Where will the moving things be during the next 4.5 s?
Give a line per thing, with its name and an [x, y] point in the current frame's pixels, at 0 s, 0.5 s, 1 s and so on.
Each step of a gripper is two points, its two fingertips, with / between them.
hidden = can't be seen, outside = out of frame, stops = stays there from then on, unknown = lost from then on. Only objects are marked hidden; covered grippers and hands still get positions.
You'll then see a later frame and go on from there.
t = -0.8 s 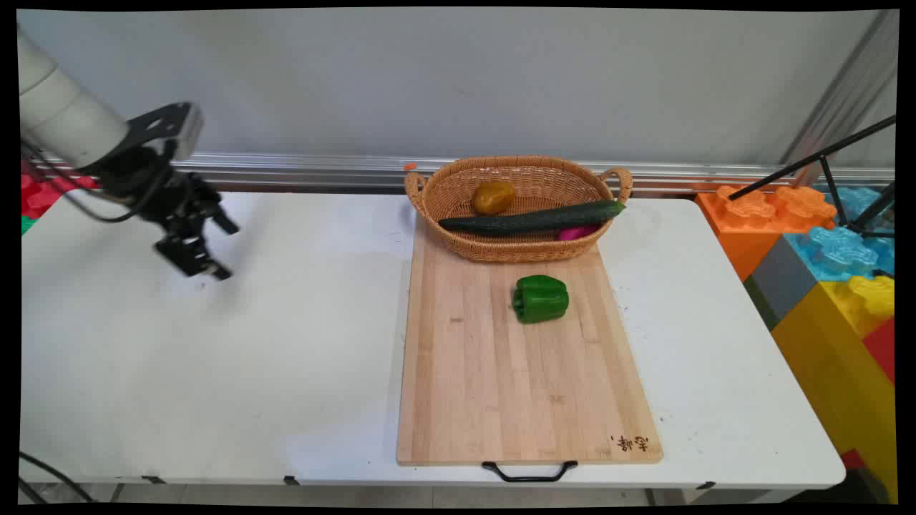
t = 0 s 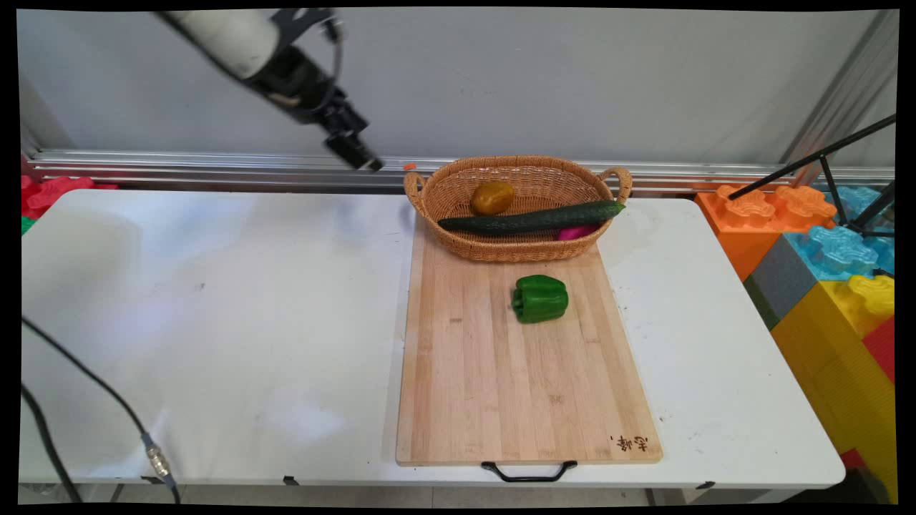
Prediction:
yellow-brown potato: [492, 197] [492, 197] [492, 197] [492, 197] [492, 197] [496, 190] [503, 162] [493, 197] [472, 254] [455, 289]
robot gripper: [376, 167]/[364, 127] [425, 175]/[415, 147] [473, 183]/[466, 167] [497, 191]/[490, 178] [505, 199]/[495, 183] [510, 193]/[501, 181] [520, 165]/[510, 154] [508, 202]/[501, 188] [485, 263]/[481, 245] [467, 300]/[464, 282]

